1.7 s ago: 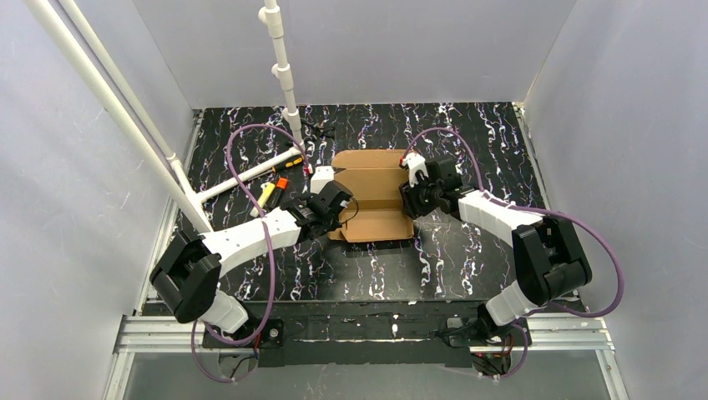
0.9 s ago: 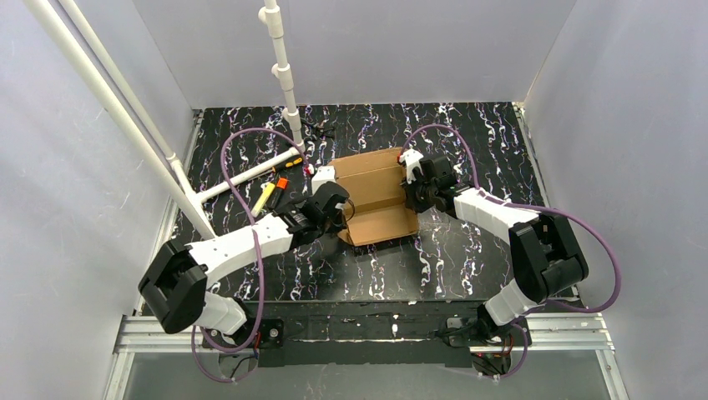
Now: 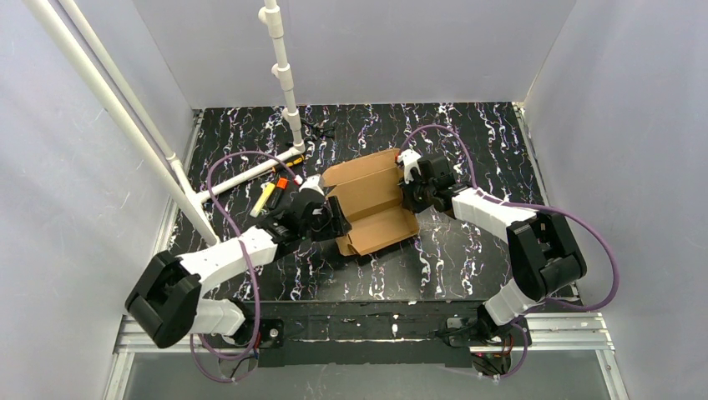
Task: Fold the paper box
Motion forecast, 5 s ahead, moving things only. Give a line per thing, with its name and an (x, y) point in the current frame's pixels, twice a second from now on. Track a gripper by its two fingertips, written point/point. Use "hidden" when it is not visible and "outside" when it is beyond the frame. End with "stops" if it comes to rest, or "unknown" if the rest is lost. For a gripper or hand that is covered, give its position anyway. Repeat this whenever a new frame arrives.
robot's left gripper: (334, 228)/(350, 225) (312, 229)/(326, 225) (305, 250)/(307, 249) (330, 250)/(333, 249) (342, 242)/(345, 241) (345, 239)/(351, 238) (348, 237)/(353, 235) (350, 234)/(355, 232) (350, 237)/(357, 233) (348, 241)/(357, 236) (341, 239)/(344, 239)

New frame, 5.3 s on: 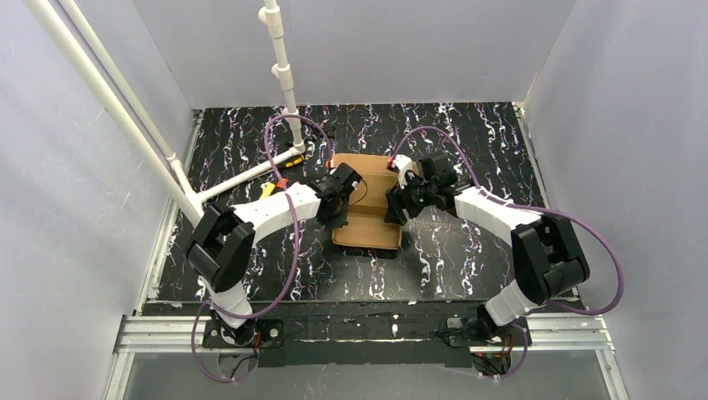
robot's left gripper: (334, 224)/(336, 224) (328, 214)/(333, 215) (330, 219)/(331, 219) (325, 219)/(331, 221) (318, 209)/(335, 210) (306, 222)/(330, 219) (310, 231)/(336, 222) (304, 240)/(327, 229) (304, 243)/(326, 230) (314, 240)/(337, 232) (320, 219)/(340, 214)
robot's right gripper: (384, 219)/(396, 207) (387, 222)/(404, 205) (389, 220)/(406, 204) (391, 218)/(408, 201) (394, 212)/(411, 191) (389, 224)/(398, 199) (373, 218)/(369, 190) (360, 232)/(358, 221) (371, 257)/(371, 255) stops

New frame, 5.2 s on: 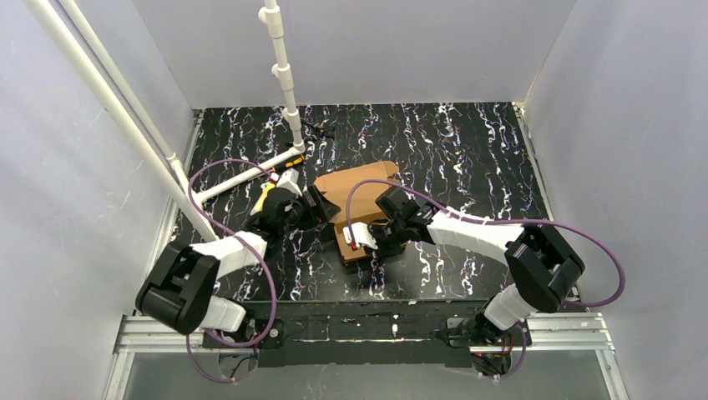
brown cardboard box: (361, 210) (364, 210) (364, 211) (362, 212) (361, 211) (360, 209) (360, 208) (360, 209) (364, 208) (370, 204) (376, 198)
robot's left gripper: (321, 214)/(339, 208) (339, 208)/(340, 207) (338, 216)/(339, 216) (337, 219)/(338, 219) (336, 217)/(337, 217) (334, 213)/(335, 213) (333, 213)/(334, 213) (332, 212)/(333, 212) (337, 211)/(338, 212) (337, 208)/(346, 209) (321, 223)/(341, 210)
robot's right gripper: (372, 254)/(371, 254) (371, 253)/(371, 252) (373, 247)/(373, 246) (372, 257)/(370, 237) (358, 258)/(358, 243) (378, 249)/(376, 221) (403, 218)/(413, 210) (399, 215)/(410, 207) (396, 218)/(403, 213) (404, 207)/(404, 207) (413, 199)/(413, 199)

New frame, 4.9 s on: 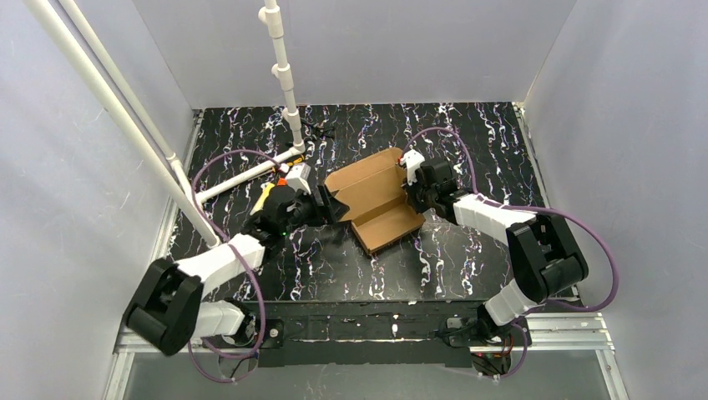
robot's left gripper: (329, 207)/(348, 206) (331, 236)/(355, 222) (353, 230)/(361, 227) (348, 230)/(359, 228) (357, 235)/(361, 234) (347, 235)/(367, 233) (304, 216)/(336, 219) (281, 209)/(311, 205) (275, 196)/(301, 198) (273, 191)/(289, 192) (274, 197)/(284, 197)
robot's right gripper: (411, 201)/(411, 201) (413, 197)/(413, 197) (412, 195)/(412, 195) (410, 196)/(410, 196) (410, 196)/(410, 196) (410, 197)/(410, 197) (418, 195)/(418, 195) (411, 202)/(424, 195) (417, 202)/(430, 187) stops

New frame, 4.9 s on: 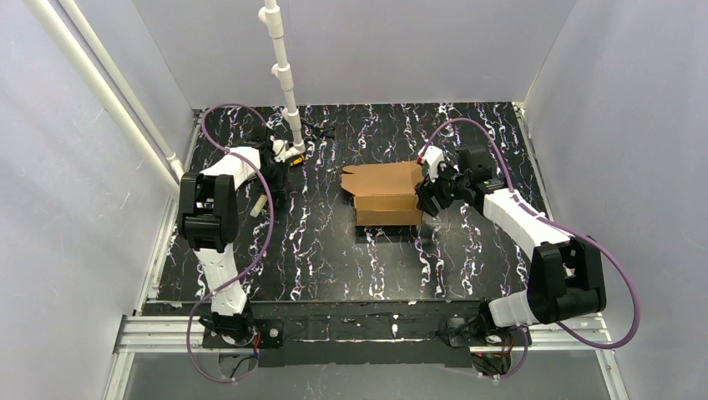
black marker with orange cap: (278, 193) (287, 194) (330, 192) (372, 183) (378, 193) (376, 205) (377, 210) (376, 214) stops
robot's left gripper: (274, 197)/(284, 198) (279, 197)/(284, 197) (325, 191)/(330, 191) (371, 185)/(375, 187) (373, 197)/(377, 200) (372, 209)/(376, 213) (364, 196)/(374, 204) (315, 189)/(337, 193) (318, 209)/(338, 208) (287, 202)/(312, 204) (260, 194)/(281, 196)
robot's right gripper: (417, 206)/(431, 189) (418, 206)/(432, 189) (418, 207)/(432, 190) (417, 207)/(432, 190) (416, 209)/(430, 191) (416, 210)/(430, 192) (415, 211)/(429, 191) (413, 216)/(423, 195) (406, 253)/(407, 229) (404, 246)/(405, 220) (404, 241)/(408, 216)

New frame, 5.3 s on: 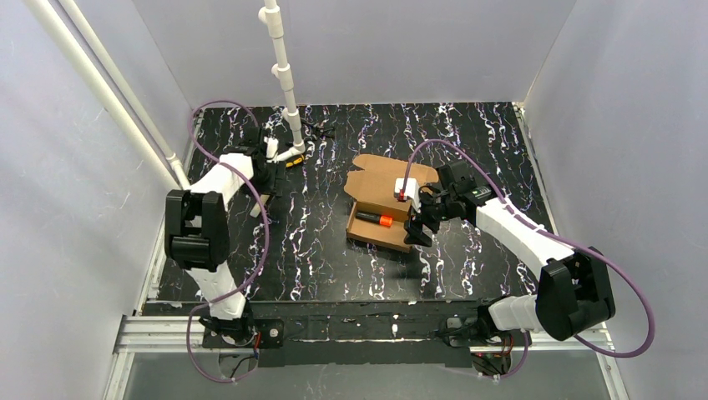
brown cardboard box: (388, 202) (388, 202) (388, 202) (388, 202) (388, 202) (388, 202) (388, 202) (388, 202) (384, 203) (377, 205) (372, 207)
black marker with orange cap: (374, 219) (374, 219) (374, 219) (374, 219) hidden (374, 219) (374, 219) (374, 219) (370, 221) (364, 224) (360, 227)
yellow marker: (262, 200) (263, 200) (287, 197) (354, 208) (389, 223) (388, 230) (387, 231) (387, 231) (384, 232) (381, 234) (377, 235)
robot's left gripper: (256, 196)/(276, 198) (261, 206)/(267, 206) (287, 203)/(293, 203) (359, 214)/(363, 219) (385, 223)/(388, 232) (352, 198)/(372, 223) (317, 193)/(341, 188) (338, 192)/(354, 183) (357, 191)/(361, 190) (352, 198)/(353, 198) (335, 203)/(336, 203)
robot's right gripper: (404, 241)/(408, 216) (405, 240)/(409, 215) (407, 237)/(412, 212) (418, 227)/(426, 203) (422, 224)/(431, 201) (429, 221)/(439, 199) (437, 178)/(458, 175) (426, 174)/(442, 177) (418, 172)/(432, 172) (417, 184)/(430, 178) (426, 193)/(438, 182)

